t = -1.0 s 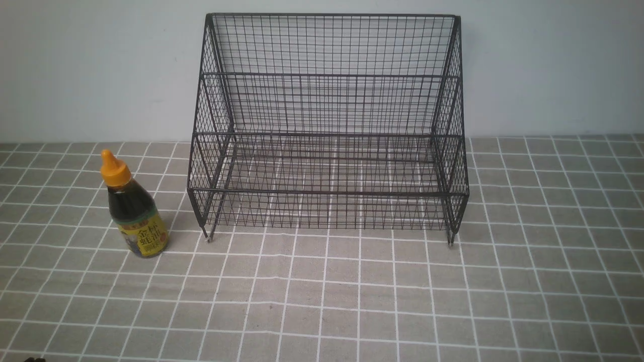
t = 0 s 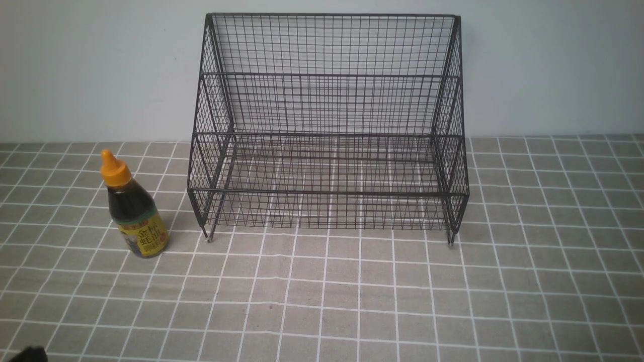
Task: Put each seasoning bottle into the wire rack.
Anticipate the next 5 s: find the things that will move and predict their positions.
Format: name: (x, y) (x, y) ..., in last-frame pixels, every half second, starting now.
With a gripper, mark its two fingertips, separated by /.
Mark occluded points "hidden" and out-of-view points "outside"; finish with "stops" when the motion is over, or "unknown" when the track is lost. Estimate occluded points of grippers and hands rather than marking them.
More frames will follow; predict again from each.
dark sauce bottle with orange cap: (135, 210) (135, 210) (135, 210) (135, 210) (135, 210) (116, 150) (171, 118) (233, 148) (247, 170) stops
robot's left gripper: (38, 356)/(38, 356) outside (38, 161)/(60, 161) (78, 125)/(127, 120) (113, 161)/(143, 156) (94, 93)/(120, 94) (170, 27)/(195, 30) (237, 91)/(258, 95) (239, 122)/(265, 125) (189, 108)/(214, 112) (55, 133)/(55, 133)

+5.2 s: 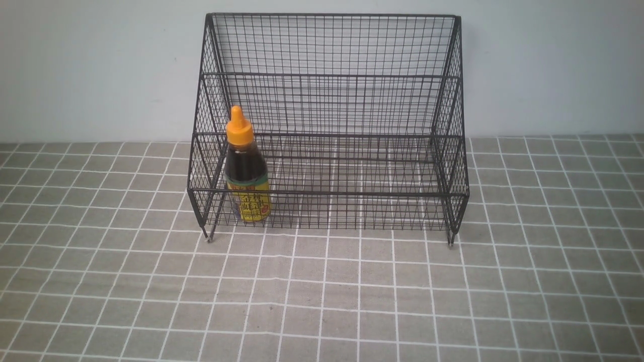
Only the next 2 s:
robot's left gripper: outside outside (14, 301)/(14, 301) outside outside

